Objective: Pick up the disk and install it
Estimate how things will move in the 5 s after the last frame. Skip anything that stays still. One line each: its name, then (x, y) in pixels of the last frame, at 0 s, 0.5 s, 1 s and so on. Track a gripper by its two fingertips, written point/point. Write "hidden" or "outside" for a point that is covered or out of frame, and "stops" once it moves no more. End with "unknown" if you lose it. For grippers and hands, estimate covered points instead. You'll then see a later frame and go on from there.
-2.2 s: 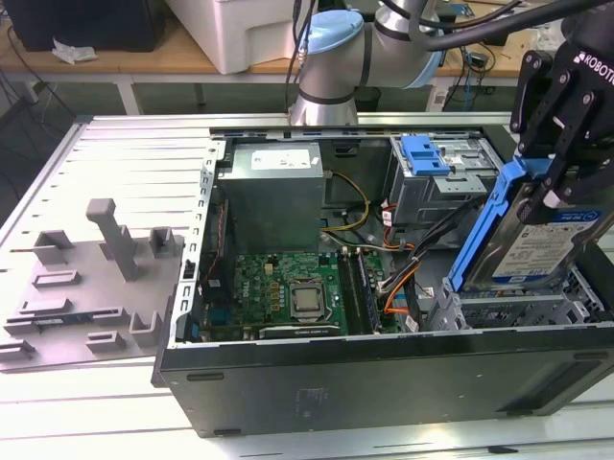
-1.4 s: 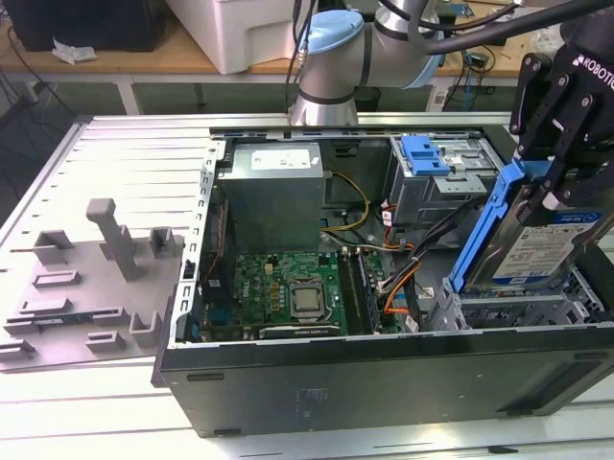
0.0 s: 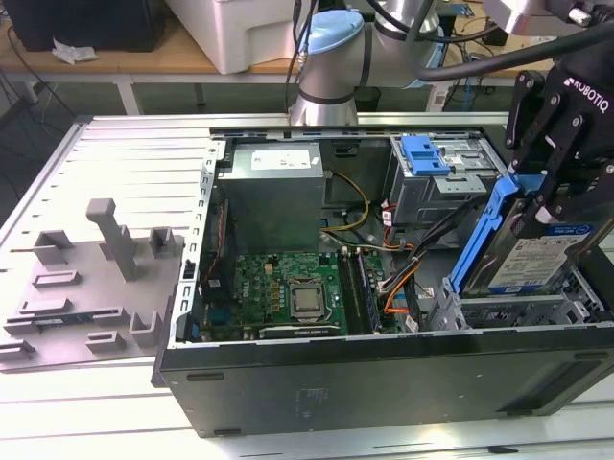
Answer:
hard disk in blue caddy: (526, 239) (524, 241) (523, 243) (522, 245) (521, 246) (520, 247) (514, 260) (503, 282) (492, 304) stops
gripper: (512, 205)/(527, 228) (511, 207)/(526, 231) (510, 210)/(524, 233) (509, 212)/(523, 235) (508, 214)/(522, 237) stops

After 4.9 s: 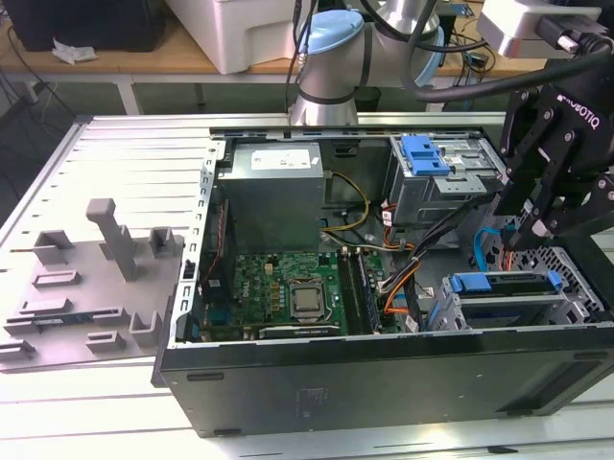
gripper: (507, 210)/(525, 240) (507, 210)/(525, 240) (506, 210)/(524, 239) (508, 205)/(526, 233) (520, 204)/(539, 231) (529, 203)/(548, 229) (536, 202)/(556, 228) (537, 199)/(556, 224) (537, 197)/(556, 222) (536, 194)/(554, 217) (536, 191)/(553, 214)

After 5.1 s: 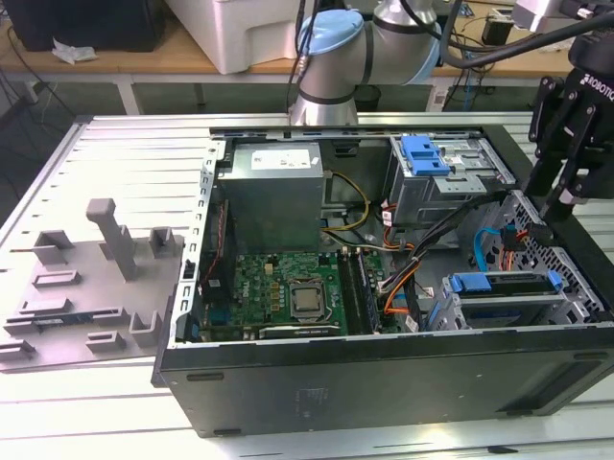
gripper: (536, 191)/(552, 213) (534, 188)/(550, 210) (533, 185)/(548, 207) (538, 187)/(553, 208) (541, 191)/(557, 211) (541, 196)/(555, 215) (539, 201)/(549, 216) (539, 209)/(542, 213) (542, 210)/(544, 212) (538, 210)/(543, 215) (535, 207)/(545, 219)

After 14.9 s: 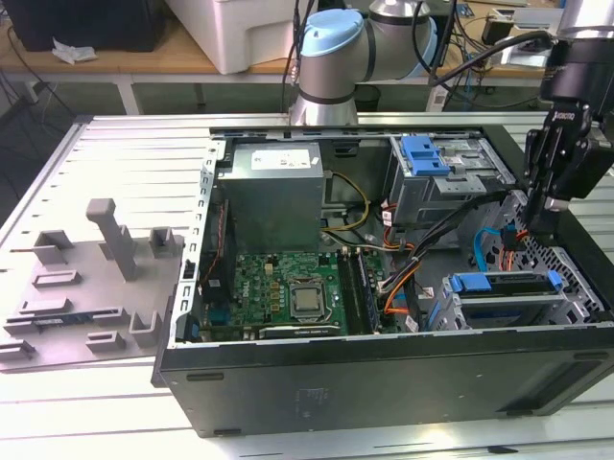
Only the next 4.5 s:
black power cable connector: (540, 233) (540, 233) (540, 233) (540, 233) (539, 232) (538, 232) (536, 231) (534, 230) (532, 229) (528, 228)
gripper: (536, 219)/(545, 226) (535, 218)/(544, 225) (535, 218)/(544, 225) (535, 218)/(544, 225) (537, 220)/(541, 224) (538, 221)/(540, 223) (538, 221)/(540, 223) (538, 220)/(541, 222) (536, 218)/(539, 220) (528, 219)/(531, 221)

